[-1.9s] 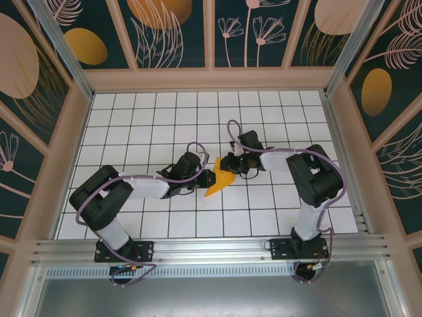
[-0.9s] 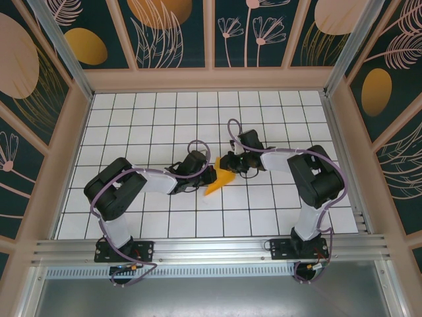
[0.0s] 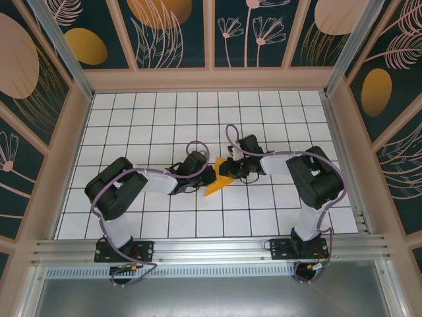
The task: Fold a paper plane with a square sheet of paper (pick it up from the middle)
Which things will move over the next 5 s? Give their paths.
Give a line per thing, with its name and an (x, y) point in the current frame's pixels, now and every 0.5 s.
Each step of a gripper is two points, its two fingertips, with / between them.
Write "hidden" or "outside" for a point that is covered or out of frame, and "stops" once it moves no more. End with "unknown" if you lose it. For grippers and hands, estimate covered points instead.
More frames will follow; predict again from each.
robot's left gripper: (214, 176)/(214, 176) (214, 176)/(214, 176) (214, 176)/(214, 176) (214, 177)/(214, 176) (214, 174)/(218, 173) (216, 181)/(219, 180) (214, 188)/(217, 187) (216, 187)/(219, 186) (213, 191)/(216, 190) stops
robot's right gripper: (219, 173)/(221, 174) (228, 163)/(230, 164) (234, 153)/(237, 154) (222, 168)/(224, 168) stops

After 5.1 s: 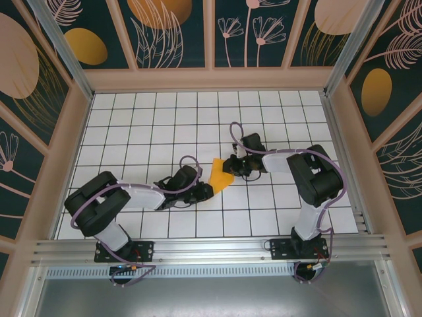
robot's right gripper: (223, 170)/(225, 171) (223, 170)/(225, 171) (223, 170)/(225, 171) (222, 170)/(224, 170) (218, 173)/(219, 173) (215, 183)/(216, 183) (215, 183)/(216, 183) (214, 184)/(215, 184) (225, 169)/(226, 169) (217, 172)/(218, 173) (218, 176)/(218, 176)

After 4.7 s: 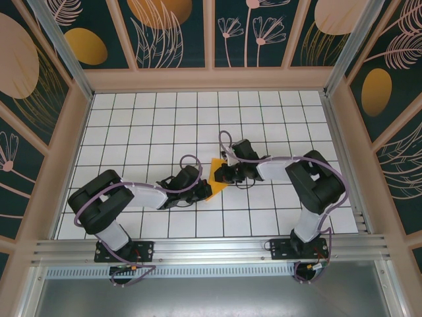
orange folded paper: (220, 175) (220, 175) (220, 175) (220, 174) (220, 174) (220, 170) (220, 161) (221, 152) (218, 150) (220, 149) (185, 137)
robot's left gripper: (211, 192)/(211, 192) (211, 192)/(211, 192) (210, 187)/(216, 186) (203, 173)/(214, 169) (194, 175)/(207, 170) (189, 176)/(204, 168) (184, 179)/(201, 169) (196, 173)/(208, 165) (210, 163)/(215, 158) (212, 157)/(213, 157) (187, 145)/(188, 145)
robot's right gripper: (214, 179)/(215, 179) (226, 166)/(227, 166) (234, 156)/(240, 159) (226, 167)/(232, 171) (220, 168)/(225, 172) (216, 169)/(221, 172) (214, 174)/(216, 175) (218, 154)/(219, 155) (216, 152)/(216, 153) (222, 146)/(225, 150) (232, 141)/(246, 146)

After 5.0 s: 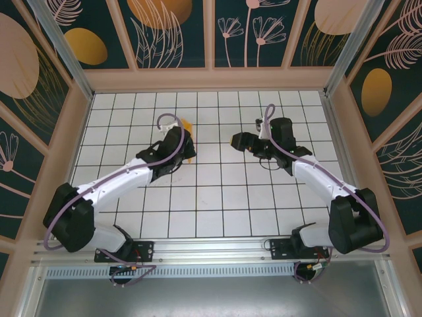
orange folded paper: (185, 137) (189, 144) (192, 149) (192, 150) (195, 154) (204, 164) (209, 170) stops
robot's left gripper: (187, 145)/(188, 145) (184, 157)/(190, 156) (182, 148)/(199, 142) (146, 158)/(165, 146) (139, 163)/(158, 151) (149, 162)/(167, 151) (162, 163)/(178, 153) (169, 166)/(182, 156) (183, 173)/(193, 164) (195, 176)/(203, 169) (201, 174)/(207, 168)
robot's right gripper: (232, 141)/(246, 146) (238, 141)/(255, 146) (228, 152)/(244, 155) (186, 156)/(199, 157) (184, 156)/(197, 156) (204, 179)/(215, 173) (209, 172)/(220, 173) (206, 170)/(216, 172) (212, 174)/(221, 176) (216, 174)/(223, 177) (218, 173)/(224, 177)

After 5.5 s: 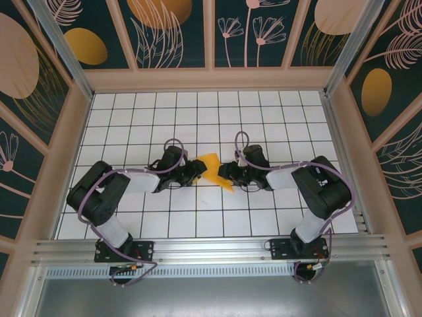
robot's left gripper: (200, 176)/(207, 170) (202, 176)/(206, 171) (206, 172)/(207, 172) (207, 171)/(207, 171) (207, 168)/(208, 167) (207, 168)/(208, 167) (206, 168)/(208, 165) (189, 157)/(196, 148) (194, 167)/(199, 163) (200, 168)/(204, 165) (203, 171)/(207, 167)
robot's right gripper: (218, 173)/(224, 177) (218, 173)/(224, 177) (218, 172)/(225, 175) (218, 166)/(230, 162) (218, 181)/(227, 172) (217, 177)/(222, 170) (215, 172)/(216, 172) (213, 174)/(213, 174) stops

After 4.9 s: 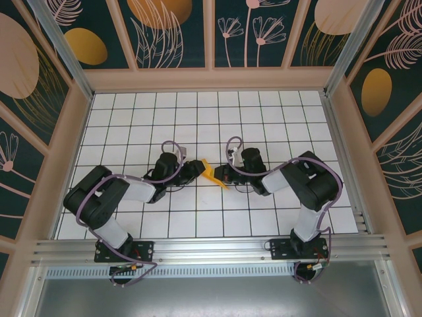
robot's left gripper: (202, 170)/(206, 167) (205, 171)/(209, 168) (208, 171)/(211, 168) (207, 172)/(210, 170) (207, 172)/(209, 170) (208, 171)/(210, 170) (208, 170)/(211, 168) (207, 165)/(210, 163) (210, 171)/(212, 170) (214, 173)/(215, 172) (215, 173)/(216, 172)
robot's right gripper: (211, 173)/(212, 174) (215, 174)/(215, 174) (216, 176)/(216, 176) (215, 177)/(216, 178) (218, 176)/(222, 177) (218, 180)/(221, 179) (219, 179)/(219, 179) (216, 180)/(216, 180) (220, 179)/(220, 179) stops

